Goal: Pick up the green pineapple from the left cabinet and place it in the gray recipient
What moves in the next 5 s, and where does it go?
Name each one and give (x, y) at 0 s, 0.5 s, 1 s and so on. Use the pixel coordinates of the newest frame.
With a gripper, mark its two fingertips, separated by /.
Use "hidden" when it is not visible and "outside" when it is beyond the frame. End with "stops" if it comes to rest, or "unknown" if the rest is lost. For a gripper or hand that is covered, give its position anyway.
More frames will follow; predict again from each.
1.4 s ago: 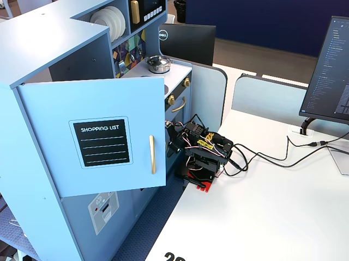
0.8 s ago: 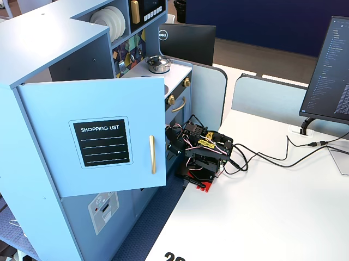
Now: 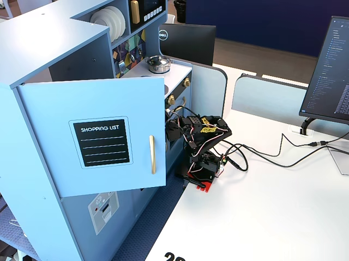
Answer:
black robot gripper: (140, 138)/(146, 130) (132, 142)/(138, 132) (123, 142)/(130, 133) (117, 142)/(123, 134) (114, 142)/(118, 134) (117, 142)/(122, 134) (121, 142)/(125, 134) (128, 129)/(132, 122) (139, 97)/(145, 92) (138, 82)/(144, 76) (133, 84)/(139, 77)

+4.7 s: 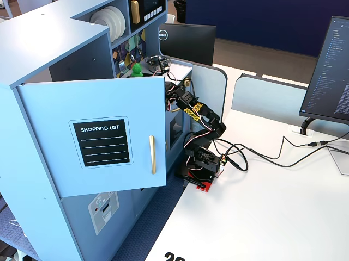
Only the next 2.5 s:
black robot gripper: (134, 79)/(140, 74) (133, 87)/(139, 79) (131, 94)/(138, 84) (147, 117)/(152, 111) (153, 155)/(154, 155) (156, 162)/(158, 163)

